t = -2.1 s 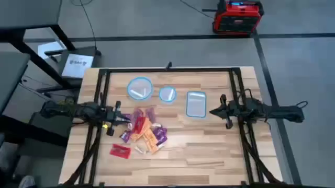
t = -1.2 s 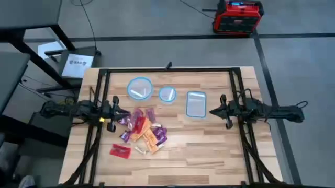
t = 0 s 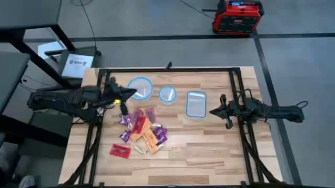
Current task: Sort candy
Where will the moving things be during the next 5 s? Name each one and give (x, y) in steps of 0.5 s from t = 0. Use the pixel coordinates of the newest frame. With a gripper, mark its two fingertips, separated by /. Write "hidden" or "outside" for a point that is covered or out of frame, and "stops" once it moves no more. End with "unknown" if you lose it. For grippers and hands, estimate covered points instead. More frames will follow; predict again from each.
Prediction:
clear rectangular container: (196, 105) (196, 105) (196, 105) (196, 105) (195, 107) (191, 121) (188, 129) (186, 128) (181, 128) stops
blue-rimmed rectangular lid: (196, 104) (196, 104) (196, 104) (196, 104) (195, 106) (191, 120) (188, 128) (186, 127) (181, 127) stops
left gripper: (137, 91)/(137, 90) (153, 89)/(153, 87) (158, 92)/(158, 89) (161, 95)/(161, 91) (163, 101)/(163, 97) (167, 116)/(168, 110) (171, 124)/(172, 118) (173, 126)/(174, 121) (173, 129)/(174, 123) (180, 128)/(181, 124) (185, 128)/(185, 126)
right gripper: (209, 111)/(209, 112) (209, 111)/(209, 112) (209, 108)/(209, 109) (205, 104)/(205, 105) (198, 106)/(198, 107) (195, 112)/(195, 114) (195, 120)/(195, 122) (195, 128)/(196, 130) (198, 143)/(198, 145) (192, 143)/(192, 147) (189, 141)/(188, 147)

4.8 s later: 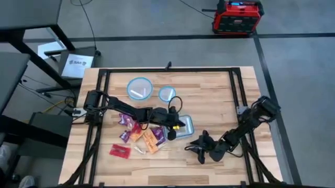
clear rectangular container: (180, 128) (180, 130) (178, 131) (175, 131) (175, 133) (174, 134) (174, 135) (176, 135) (180, 131) (181, 129) (181, 128)
blue-rimmed rectangular lid: (180, 127) (180, 129) (178, 130) (175, 131) (175, 132) (174, 133) (174, 134) (176, 135) (180, 129) (180, 128) (181, 126)
left gripper: (185, 126)/(185, 124) (186, 130)/(186, 129) (187, 131)/(186, 130) (189, 132)/(188, 130) (189, 133)/(189, 131) (177, 132)/(177, 129) (161, 132)/(162, 126) (159, 136)/(161, 130) (164, 142)/(166, 136) (172, 139)/(173, 134) (180, 135)/(181, 132)
right gripper: (189, 143)/(189, 149) (189, 139)/(187, 145) (188, 137)/(186, 143) (186, 139)/(184, 144) (186, 142)/(183, 148) (184, 144)/(184, 150) (182, 137)/(182, 145) (182, 133)/(181, 139) (182, 122)/(182, 128) (182, 130)/(182, 135) (182, 137)/(182, 143)

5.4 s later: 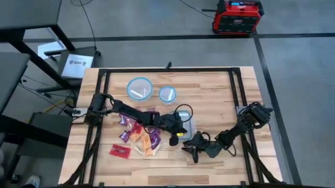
clear rectangular container: (182, 127) (182, 127) (184, 125) (186, 124) (189, 126) (193, 129) (191, 132) (189, 135) stops
blue-rimmed rectangular lid: (182, 125) (182, 126) (183, 124) (186, 121) (189, 124) (193, 127) (191, 130) (189, 133) stops
left gripper: (187, 132)/(186, 131) (187, 133)/(187, 131) (189, 132)/(188, 130) (190, 131)/(190, 130) (190, 135)/(189, 133) (188, 139)/(188, 136) (181, 139)/(181, 136) (174, 140)/(175, 137) (176, 143)/(177, 139) (187, 137)/(187, 135) (190, 137)/(190, 135)
right gripper: (183, 143)/(182, 148) (184, 142)/(179, 148) (184, 139)/(180, 148) (184, 138)/(181, 151) (185, 139)/(183, 149) (187, 140)/(185, 146) (192, 133)/(190, 139) (196, 126)/(194, 132) (195, 128)/(195, 135) (199, 155)/(198, 160) (194, 149)/(191, 155)

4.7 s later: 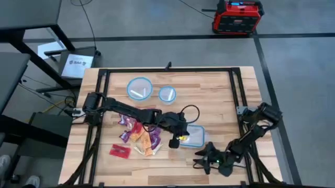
clear rectangular container: (189, 136) (188, 135) (188, 136) (185, 136) (182, 135) (178, 135) (180, 134) (182, 133) (183, 131) (183, 130) (183, 128)
blue-rimmed rectangular lid: (189, 136) (188, 134) (189, 135) (185, 135) (182, 135) (178, 134) (180, 133) (182, 132) (183, 130) (183, 128) (183, 126)
left gripper: (189, 135)/(189, 133) (191, 139)/(190, 137) (190, 143)/(190, 140) (189, 141)/(189, 139) (187, 139)/(187, 137) (186, 138)/(186, 135) (184, 137)/(184, 135) stops
right gripper: (195, 154)/(193, 160) (194, 145)/(191, 152) (195, 145)/(191, 151) (194, 145)/(191, 152) (192, 146)/(190, 154) (191, 147)/(190, 155) (193, 146)/(192, 154) (196, 146)/(195, 153) (197, 145)/(196, 152) (194, 145)/(192, 151) (190, 144)/(188, 150)

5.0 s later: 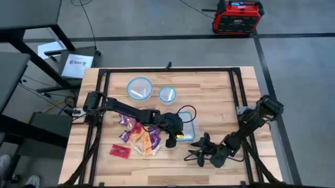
clear rectangular container: (183, 128) (183, 131) (183, 132) (181, 133) (180, 134) (180, 136) (179, 137) (179, 140) stops
blue-rimmed rectangular lid: (183, 126) (183, 129) (183, 131) (181, 132) (180, 133) (179, 133) (178, 133) (192, 110) (201, 108) (202, 110) (203, 101)
left gripper: (183, 136)/(183, 134) (185, 139)/(185, 137) (186, 141)/(186, 138) (186, 142)/(186, 139) (184, 143)/(185, 140) (176, 145)/(177, 140) (167, 148)/(170, 139) (157, 141)/(159, 130) (152, 138)/(153, 127) stops
right gripper: (190, 144)/(188, 150) (189, 144)/(185, 149) (188, 146)/(185, 152) (187, 150)/(187, 157) (186, 152)/(187, 160) (182, 150)/(182, 154) (178, 147)/(178, 149) (192, 108)/(191, 110) (200, 96)/(200, 97) (203, 93)/(203, 96) (209, 85)/(209, 91)

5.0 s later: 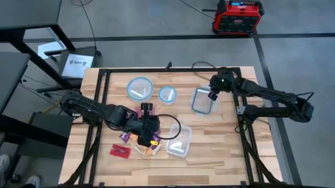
clear rectangular container: (179, 140) (179, 140) (179, 140) (184, 138) (198, 112) (204, 99) stops
orange candy packet: (147, 143) (147, 143) (147, 143) (147, 143) (147, 143) (147, 143) (147, 143) (147, 143) (150, 144) (153, 145) (154, 144)
purple candy packet: (155, 138) (155, 138) (155, 138) (155, 138) (155, 138) (155, 138) (155, 138) (155, 138) (160, 137) (163, 136) (164, 136)
white wrapped candy: (157, 149) (157, 149) (157, 149) (157, 149) (157, 149) (157, 149) (157, 149) (157, 149) (161, 149) (164, 149) (165, 149)
left gripper: (151, 138)/(152, 127) (149, 140)/(151, 130) (147, 143)/(149, 132) (145, 143)/(147, 132) (145, 141)/(147, 130) (144, 139)/(147, 129) (144, 140)/(147, 130) (143, 145)/(149, 136) (146, 150)/(154, 140) (150, 151)/(157, 142) (153, 149)/(158, 144)
right gripper: (209, 85)/(209, 91) (193, 113)/(192, 122) (181, 121)/(182, 129) (182, 121)/(183, 125) (197, 97)/(199, 99) (204, 81)/(208, 85) (193, 98)/(195, 105) (185, 121)/(185, 129) (184, 126)/(184, 135) stops

